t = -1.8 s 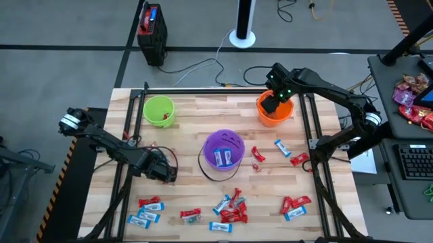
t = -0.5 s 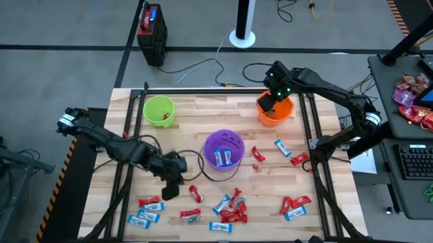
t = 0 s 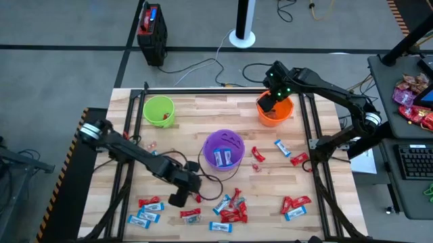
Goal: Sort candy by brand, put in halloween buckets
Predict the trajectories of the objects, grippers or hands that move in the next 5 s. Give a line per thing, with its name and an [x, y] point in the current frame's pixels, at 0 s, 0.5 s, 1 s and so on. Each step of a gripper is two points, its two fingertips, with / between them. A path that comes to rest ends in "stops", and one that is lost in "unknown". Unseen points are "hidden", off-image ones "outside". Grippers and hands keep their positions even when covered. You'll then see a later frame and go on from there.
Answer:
red candy bar: [196, 194] [196, 195] [192, 161] [189, 134] hidden hidden hidden [159, 118] stops
robot's left gripper: [196, 186]/[193, 193] [196, 190]/[193, 196] [188, 192]/[188, 193] [172, 118]/[172, 119] [157, 105]/[158, 105] [156, 110]/[156, 110] [153, 109]/[156, 111] [162, 103]/[165, 106] [180, 79]/[182, 82] [184, 75]/[187, 79] [189, 94]/[191, 98]
robot's right gripper: [264, 103]/[268, 100] [265, 104]/[269, 100] [265, 104]/[269, 100] [260, 95]/[264, 92] [259, 91]/[264, 88] [258, 93]/[262, 91] [258, 94]/[262, 91] [257, 88]/[262, 85] [261, 119]/[263, 117] [286, 150]/[289, 146] [281, 152]/[287, 147]

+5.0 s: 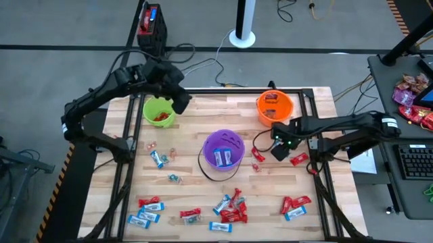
blue and white candy bar: [282, 148] [281, 148] [273, 146] hidden [223, 147] stops
small teal wrapped candy: [175, 178] [175, 178] [175, 178] [175, 178] hidden hidden hidden [202, 120] [210, 120] hidden hidden
robot's left gripper: [189, 94]/[191, 98] [189, 106]/[192, 111] [180, 141]/[183, 145] [172, 163]/[174, 168] [176, 174]/[175, 184] [176, 177]/[175, 184] [190, 160]/[190, 161] [203, 119]/[203, 119] [212, 120]/[212, 120] [211, 118]/[212, 121] [193, 121]/[197, 126]
robot's right gripper: [281, 152]/[287, 147] [283, 155]/[286, 152] [274, 153]/[274, 152] [241, 140]/[242, 138] [232, 146]/[233, 138] [234, 142]/[236, 133] [227, 139]/[228, 130] [208, 122]/[209, 110] [207, 121]/[208, 113] [208, 119]/[208, 118] [247, 93]/[247, 93]

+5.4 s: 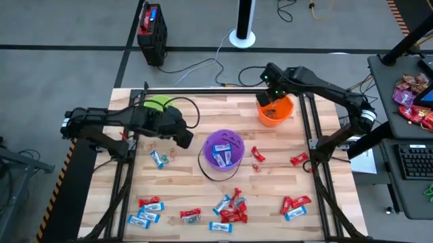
blue and white candy bar: [157, 159] [157, 159] [157, 159] [161, 158] [183, 154] [205, 150] [222, 147] [222, 151] [221, 155] stops
robot's left gripper: [177, 129]/[182, 132] [161, 144]/[169, 145] [150, 156]/[157, 156] [151, 158]/[157, 158] [157, 155]/[158, 156] [214, 133]/[214, 134] [224, 149]/[224, 150] [222, 149]/[222, 154] [206, 138]/[206, 144] [177, 135]/[176, 142] [174, 146]/[173, 153]
robot's right gripper: [271, 96]/[273, 95] [266, 99]/[274, 95] [265, 99]/[273, 94] [265, 100]/[272, 95] [264, 100]/[272, 95] [263, 107]/[270, 102] [275, 148]/[281, 144] [258, 200]/[266, 196] [242, 213]/[251, 209] [243, 214]/[249, 210] [247, 208]/[247, 208]

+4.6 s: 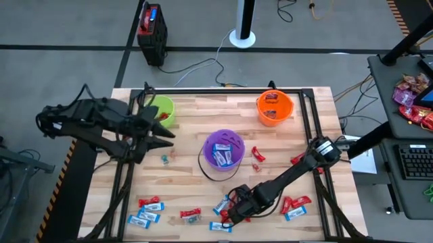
red candy bar: [244, 212] [246, 207] [225, 161] [209, 139] [209, 136] [205, 128] [201, 116] hidden hidden hidden [164, 111]
robot's left gripper: [174, 139]/[173, 145] [174, 148]/[173, 155] [192, 154]/[190, 159] [201, 137]/[200, 148] [212, 137]/[211, 147] [211, 135]/[211, 136] [181, 106]/[181, 107] [157, 108]/[158, 109] [158, 111]/[161, 113] [160, 107]/[165, 109] [169, 121]/[172, 124]
robot's right gripper: [243, 213]/[247, 211] [245, 204]/[246, 203] [221, 150]/[222, 150] [208, 139]/[208, 139] [208, 137]/[208, 137] [209, 137]/[208, 132] [230, 124]/[234, 118] [244, 138]/[249, 133] [263, 172]/[268, 167] [257, 169]/[263, 165] [256, 171]/[257, 170]

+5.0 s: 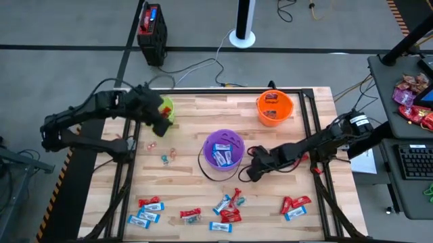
small orange wrapped candy: [173, 154] [173, 154] hidden hidden hidden [189, 128] [204, 118] [223, 105] hidden hidden hidden
robot's left gripper: [169, 121]/[172, 124] [167, 154]/[171, 157] [168, 157]/[173, 158] [168, 155]/[175, 157] [170, 155]/[175, 157] [184, 144]/[184, 144] [212, 101]/[212, 101] [231, 107]/[231, 107] [231, 109]/[231, 109] [225, 108]/[227, 112] [186, 121]/[192, 126]
robot's right gripper: [256, 171]/[257, 170] [269, 154]/[269, 154] [272, 110]/[272, 110] [277, 104]/[278, 103] [275, 104]/[280, 101] [262, 101]/[266, 98] [240, 102]/[240, 96] [226, 108]/[228, 99] [227, 106]/[228, 101] [234, 100]/[234, 100] [275, 105]/[277, 104]

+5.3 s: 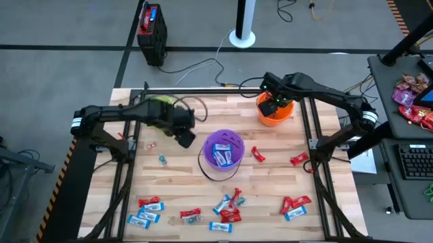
small teal wrapped candy: [162, 160] [162, 160] [162, 160] [175, 138] [188, 116] [203, 103] [215, 99] hidden hidden hidden [268, 112]
robot's left gripper: [175, 131]/[181, 136] [157, 153]/[163, 155] [160, 157]/[166, 158] [166, 158]/[166, 158] [184, 126]/[184, 126] [201, 97]/[201, 97] [216, 97]/[216, 97] [216, 97]/[216, 97] [195, 90]/[198, 93] [195, 92]/[198, 95] [184, 151]/[184, 154]
robot's right gripper: [272, 107]/[278, 103] [264, 105]/[272, 101] [262, 108]/[269, 103] [261, 108]/[269, 104] [241, 116]/[246, 111] [214, 107]/[216, 101] [214, 107]/[217, 101] [216, 104]/[216, 104] [268, 100]/[268, 100] [270, 104]/[276, 102] [262, 151]/[268, 146]

